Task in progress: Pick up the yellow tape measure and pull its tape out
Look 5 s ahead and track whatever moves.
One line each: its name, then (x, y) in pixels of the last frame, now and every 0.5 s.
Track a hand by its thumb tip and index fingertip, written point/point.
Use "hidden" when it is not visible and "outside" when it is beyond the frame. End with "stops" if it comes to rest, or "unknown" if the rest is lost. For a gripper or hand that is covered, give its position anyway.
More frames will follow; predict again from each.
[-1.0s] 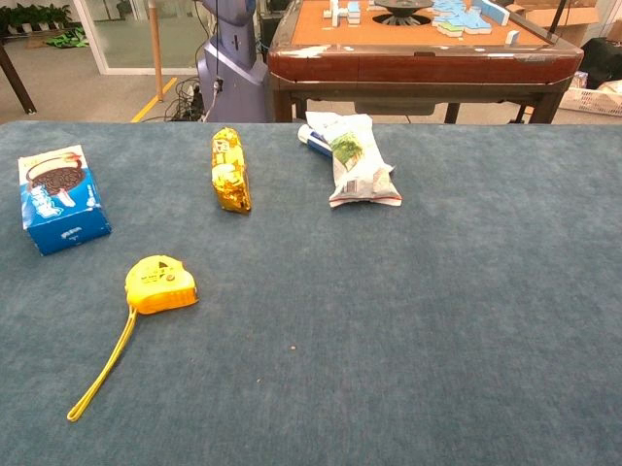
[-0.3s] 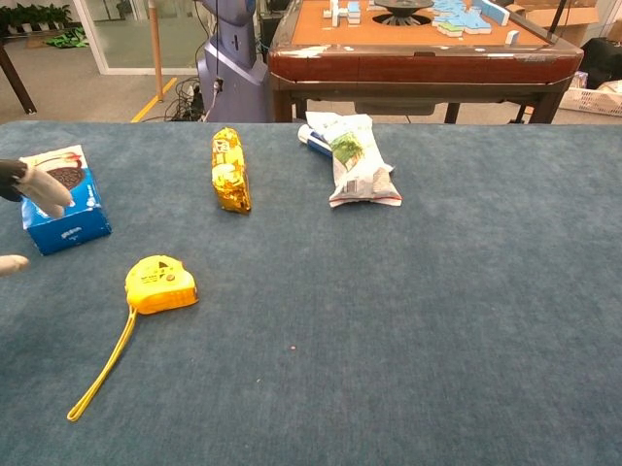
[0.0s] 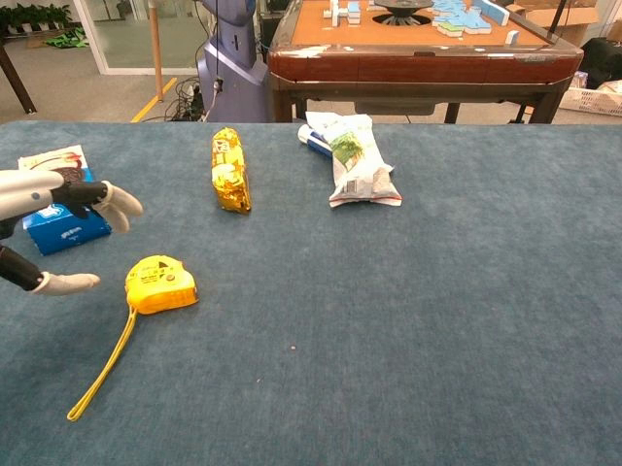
yellow tape measure: (160, 284) (160, 284) (160, 284) (153, 280) (153, 279) (158, 266) (168, 207) (185, 138) (203, 102) (209, 92) (210, 93)
left robot hand: (98, 280)/(141, 212) (161, 297)/(196, 223) (159, 308)/(190, 238) (141, 300)/(167, 237) (144, 301)/(169, 248) (152, 286)/(171, 239) (162, 224)/(174, 181) (180, 153)/(187, 112) (198, 113)/(201, 77) (205, 101)/(206, 68) (209, 102)/(209, 70)
right robot hand: outside outside outside outside outside outside outside (414, 62)/(413, 0) (312, 75)/(315, 0) (246, 86)/(251, 2) (230, 91)/(244, 12)

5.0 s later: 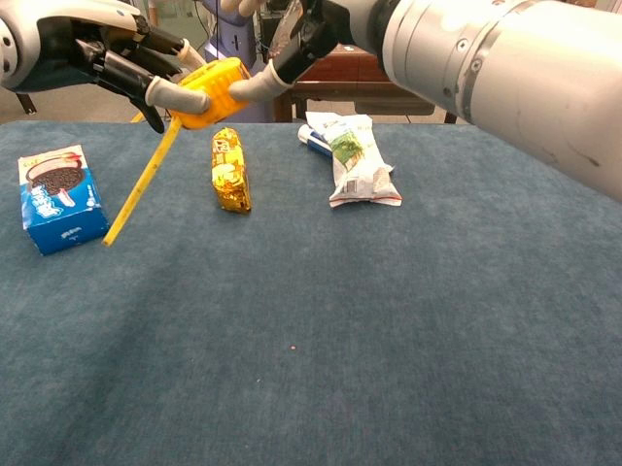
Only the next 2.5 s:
yellow tape measure: (210, 93) (198, 95) (188, 95) (185, 95) (166, 129) (117, 175)
left robot hand: (209, 102)/(209, 70) (194, 105)/(193, 72) (184, 104)/(184, 73) (181, 105)/(181, 74) (161, 139)/(166, 104) (110, 184)/(123, 149)
right robot hand: (230, 91)/(244, 12) (232, 72)/(250, 13) (251, 48)/(266, 37) (253, 37)/(262, 28) (300, 0)/(310, 0) outside

